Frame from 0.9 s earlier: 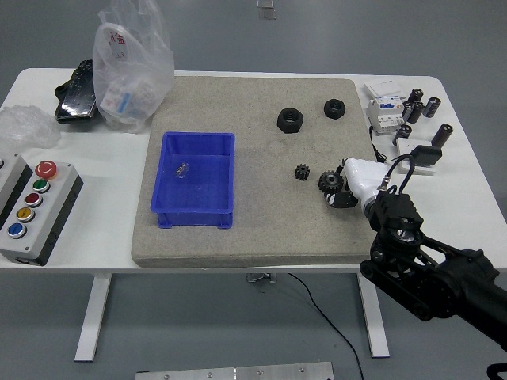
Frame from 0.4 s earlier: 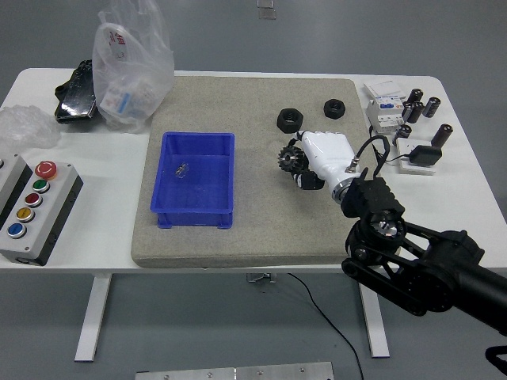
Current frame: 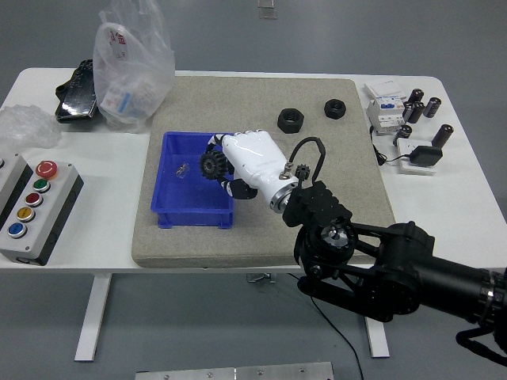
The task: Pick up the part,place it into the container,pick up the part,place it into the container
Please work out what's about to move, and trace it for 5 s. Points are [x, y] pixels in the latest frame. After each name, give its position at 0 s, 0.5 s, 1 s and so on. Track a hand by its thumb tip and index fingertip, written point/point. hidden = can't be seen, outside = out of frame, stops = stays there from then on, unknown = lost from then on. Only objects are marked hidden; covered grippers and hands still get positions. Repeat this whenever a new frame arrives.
large black gear: [213, 165] [207, 183] [203, 164] [200, 157] stops
small black gear: [302, 172] [302, 172] [302, 172] hidden [302, 172] [301, 173] [284, 168] [232, 175] [214, 195] [218, 206] [218, 206]
white and black robot hand: [219, 179]/[208, 153] [213, 196]/[201, 170] [219, 184]/[209, 150] [256, 173]/[256, 133] [290, 183]/[299, 145] [295, 183]/[300, 161] [280, 177]/[282, 159] [229, 185]/[229, 165] [208, 185]/[204, 162] [242, 154]/[238, 129] [315, 127]/[317, 105]

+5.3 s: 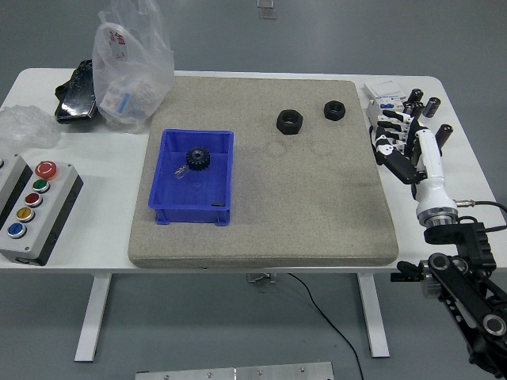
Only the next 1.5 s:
white and black robot hand: [378, 130]/[383, 112] [413, 130]/[413, 107] [413, 125]/[412, 105] [413, 125]/[412, 106]

